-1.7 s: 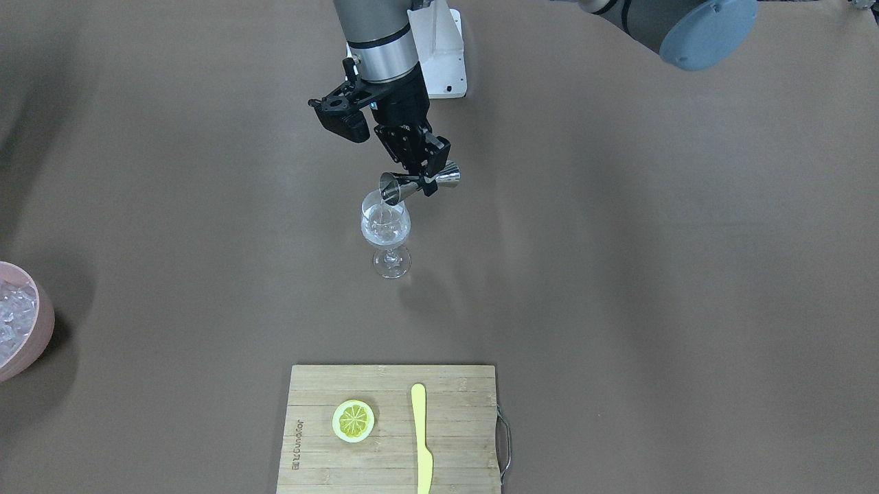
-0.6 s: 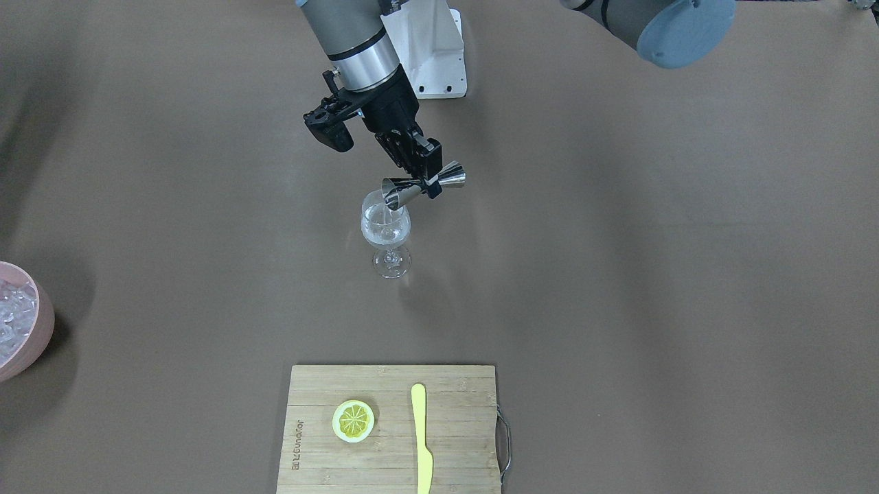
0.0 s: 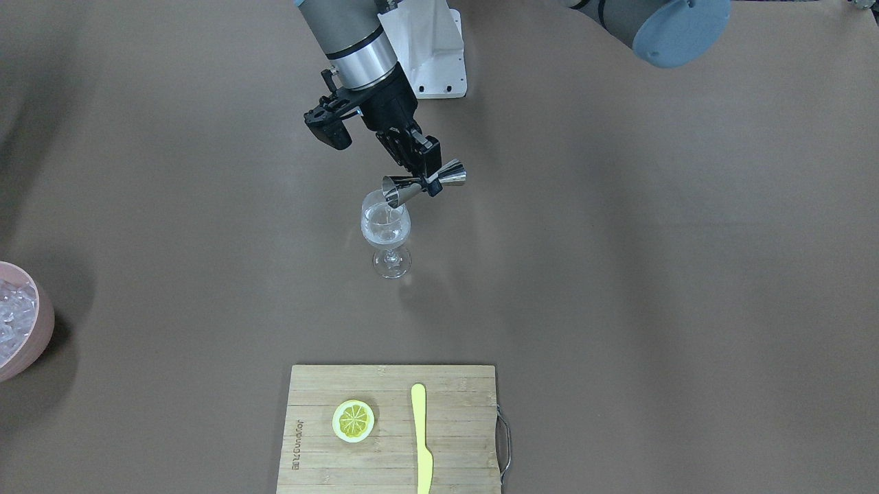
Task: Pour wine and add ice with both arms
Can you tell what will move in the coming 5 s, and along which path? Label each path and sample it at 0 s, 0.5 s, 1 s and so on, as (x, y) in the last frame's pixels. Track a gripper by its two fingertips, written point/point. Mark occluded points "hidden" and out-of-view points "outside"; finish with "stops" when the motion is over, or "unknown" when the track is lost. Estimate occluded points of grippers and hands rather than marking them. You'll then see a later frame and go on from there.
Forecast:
steel jigger: (423, 182) (421, 180) (419, 177) (424, 181) (436, 191) (448, 200) (508, 213) (568, 225) (618, 231) (666, 235) (706, 239)
robot's left gripper: (437, 195)/(430, 191) (436, 192)/(429, 189) (434, 191)/(427, 188) (429, 186)/(422, 182) (430, 191)/(422, 186) (457, 216)/(449, 210) (506, 230)/(495, 223) (571, 239)/(559, 232) (638, 243)/(626, 236) (661, 240)/(649, 233) (700, 258)/(689, 252)

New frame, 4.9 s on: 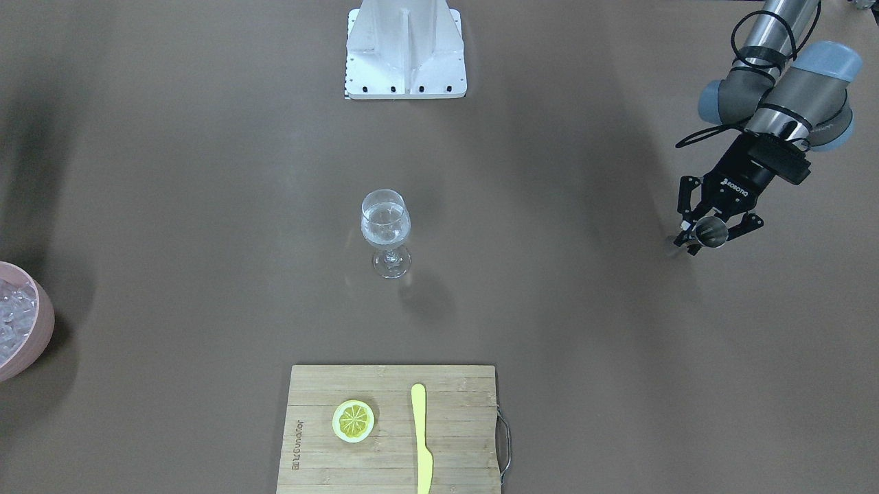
steel jigger: (700, 237) (722, 244) (741, 250) (727, 252) (713, 253) (699, 255) (711, 255) (721, 255) (737, 256) (748, 258) (755, 261)
robot's left gripper: (688, 254)/(676, 247) (726, 264)/(715, 258) (734, 267)/(722, 261) (731, 270)/(720, 265) (727, 277)/(714, 272) (700, 272)/(687, 270) (723, 269)/(710, 270) (724, 269)/(712, 271) (741, 269)/(730, 272) (757, 271)/(746, 274) (760, 273)/(749, 277)

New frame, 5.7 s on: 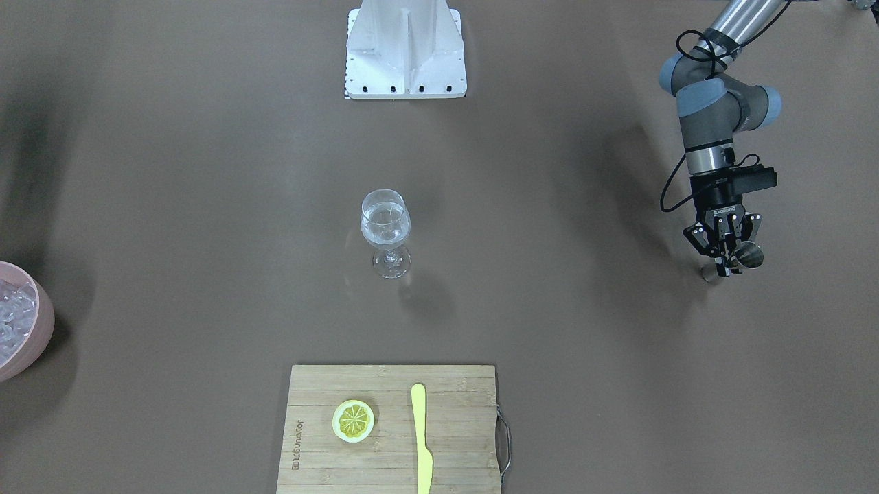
robot's left gripper: (737, 274)/(726, 277) (733, 274)/(722, 276) (750, 265)/(713, 273) (760, 244)/(714, 252) (758, 216)/(710, 219) (759, 197)/(703, 193) (871, 189)/(805, 178) outside outside stops

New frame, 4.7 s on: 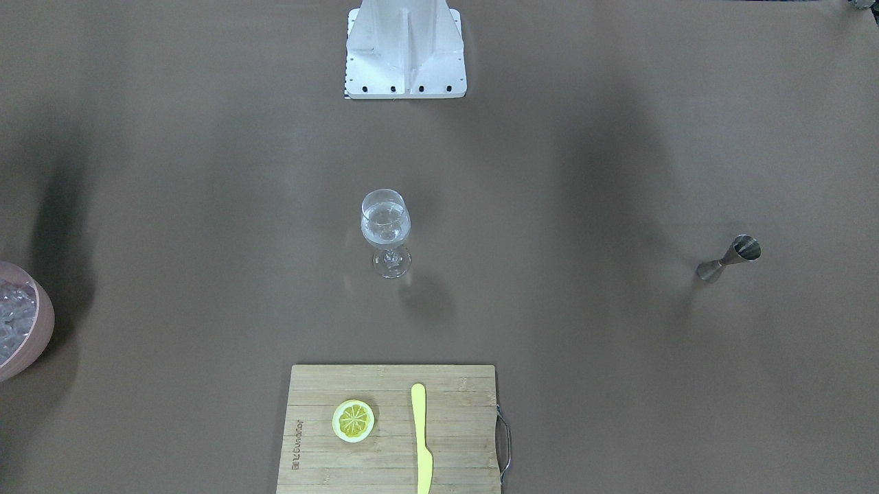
clear ice cube: hidden hidden hidden hidden hidden hidden (80, 274) (181, 251) (294, 221) (353, 198) (377, 197)
robot's right gripper: outside outside (10, 325)/outside (10, 322)/outside (0, 324)/outside outside (38, 286)/(16, 291) (210, 250)/(191, 253) (318, 216)/(301, 217) (368, 196)/(351, 196) (391, 202)/(373, 202)

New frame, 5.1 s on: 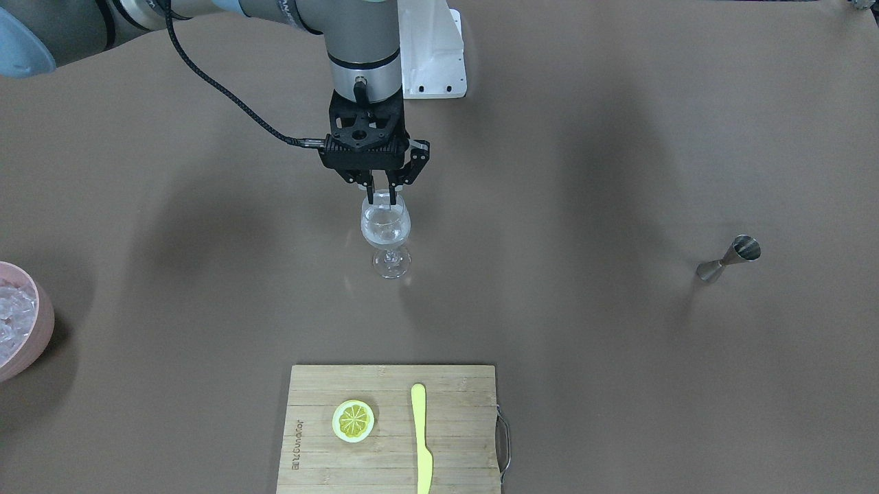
clear ice cube: (382, 198) (384, 209) (386, 221) stops
robot's right gripper: (392, 203)/(375, 203) (403, 201)/(368, 201) (414, 196)/(354, 196) (354, 217)/(290, 216) (158, 248)/(81, 257) outside outside outside outside outside outside

